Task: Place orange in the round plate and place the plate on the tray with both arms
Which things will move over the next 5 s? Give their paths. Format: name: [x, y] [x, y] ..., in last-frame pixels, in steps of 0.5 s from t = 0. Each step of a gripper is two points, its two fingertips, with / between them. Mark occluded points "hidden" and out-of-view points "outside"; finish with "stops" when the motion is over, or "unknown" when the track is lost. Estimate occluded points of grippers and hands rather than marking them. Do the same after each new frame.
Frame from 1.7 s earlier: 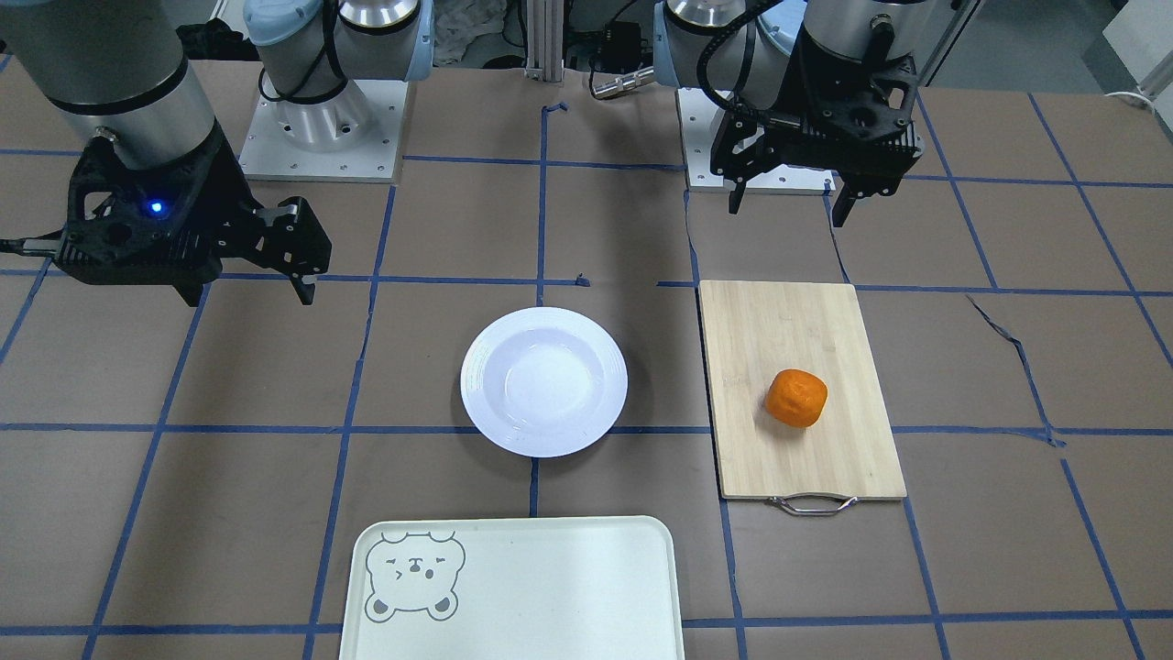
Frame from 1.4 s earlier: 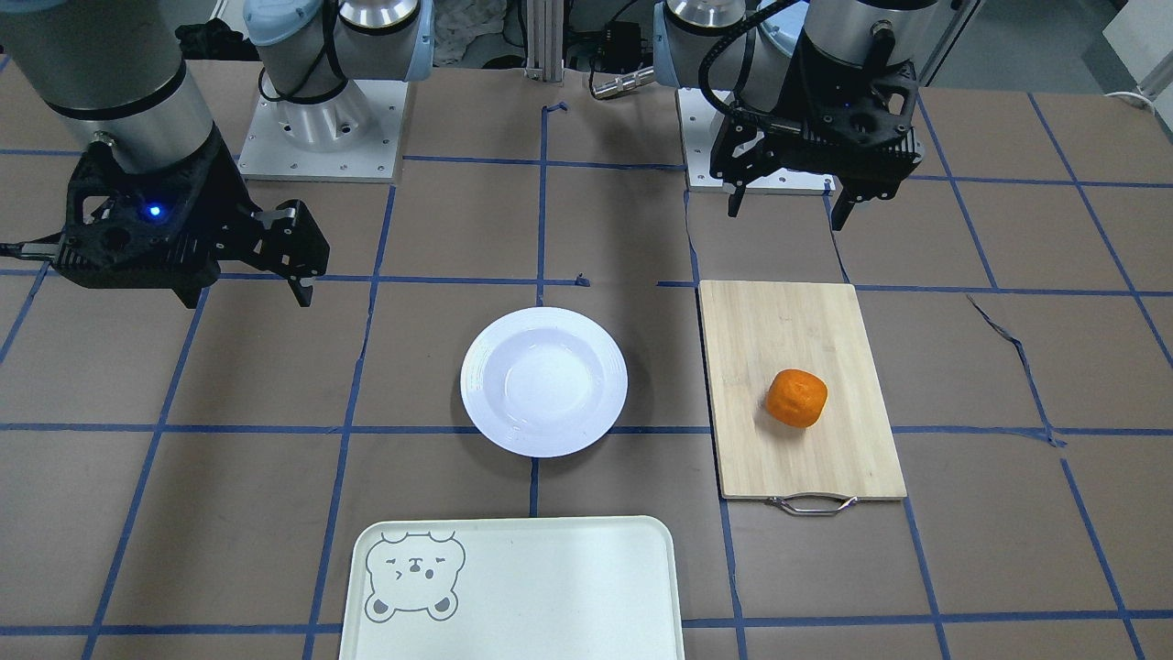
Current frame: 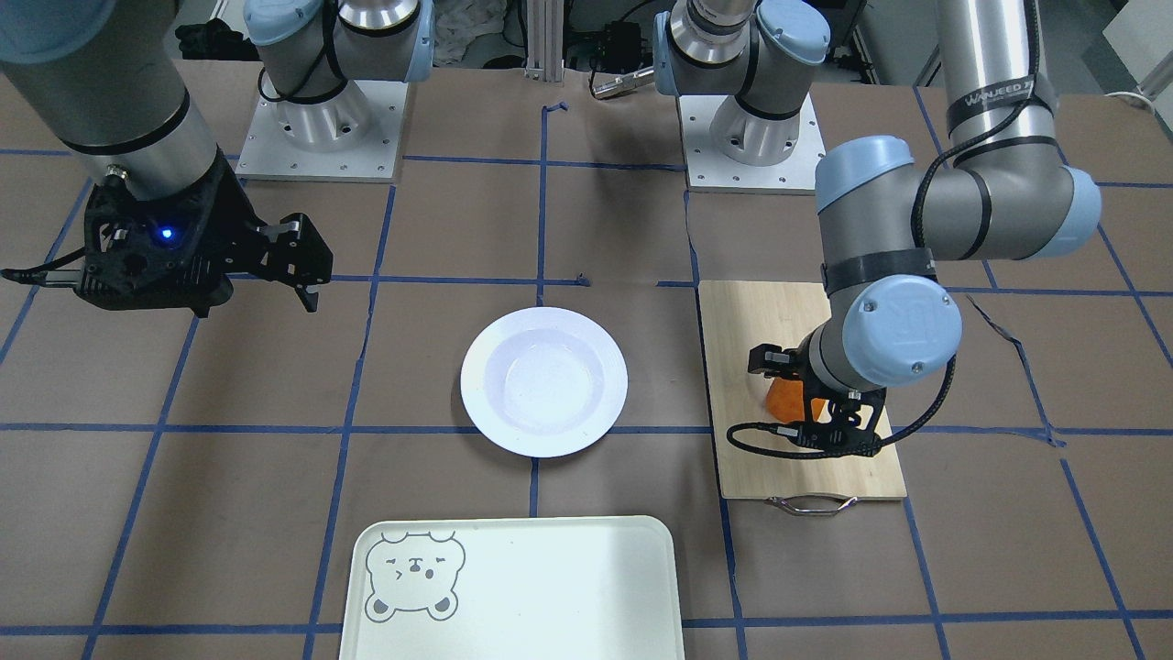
orange: [795, 398] [790, 398] [785, 398] [736, 388] [673, 380] [611, 374] [549, 367] stops
robot's left gripper: [843, 378]/[771, 369] [838, 406]/[772, 387] [821, 404]/[770, 388] [762, 392]/[712, 381] [617, 352]/[568, 350] [572, 355]/[524, 354] [596, 360]/[530, 359] [667, 292]/[588, 292] [731, 220]/[642, 214] [759, 217]/[669, 212] [807, 237]/[715, 232]
robot's right gripper: [311, 306]/[213, 311] [310, 294]/[211, 299] [307, 292]/[208, 296] [305, 291]/[207, 294] [304, 292]/[206, 295] [302, 295]/[203, 298] [294, 300]/[195, 302] [363, 335]/[280, 344] [440, 364]/[378, 370] [484, 372]/[429, 379] [505, 374]/[457, 378]

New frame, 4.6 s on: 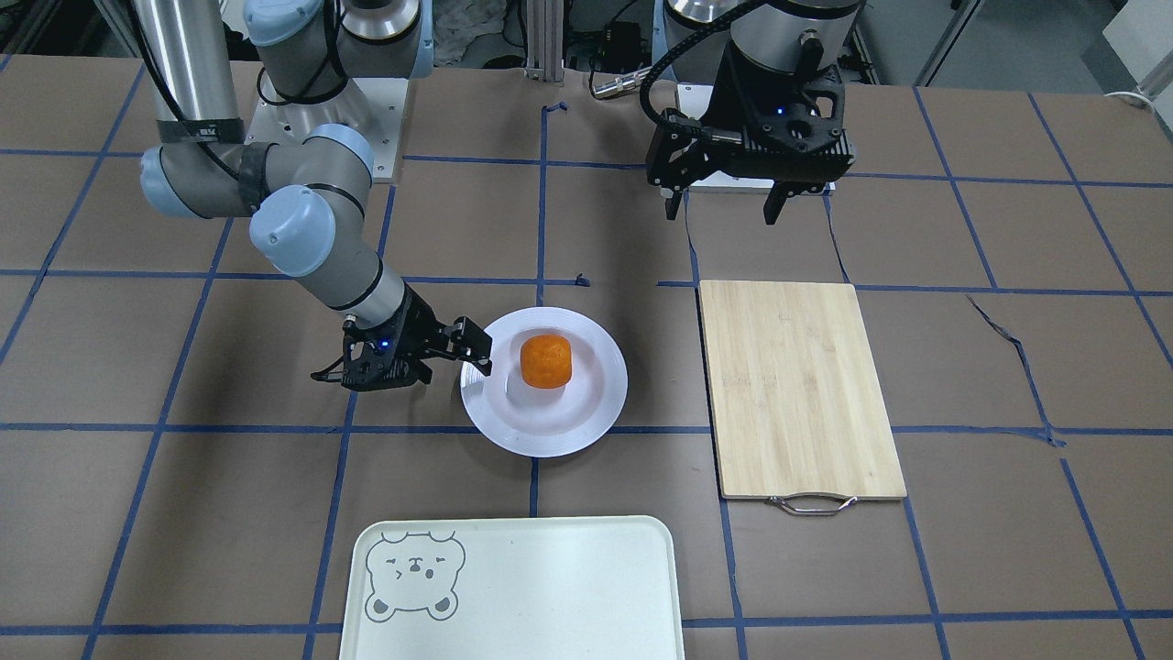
orange: [546, 361] [546, 361] [546, 361] [546, 361] [540, 412] [529, 478] [510, 570] [500, 628] [503, 631] stops
white round plate: [543, 381] [543, 381] [543, 381] [543, 381] [537, 411] [525, 462] [499, 557] [485, 613] [490, 606] stops
robot's left gripper: [764, 220]/[675, 215] [809, 237]/[718, 232] [814, 237]/[722, 231] stops
robot's right gripper: [487, 371]/[432, 378] [507, 374]/[460, 378] [513, 377]/[473, 379] [505, 386]/[483, 386] [495, 395]/[490, 395] [474, 441]/[471, 441] [422, 568]/[418, 567] [430, 626]/[425, 624] [442, 596]/[437, 593] [448, 594]/[416, 580] [403, 542]/[333, 531]

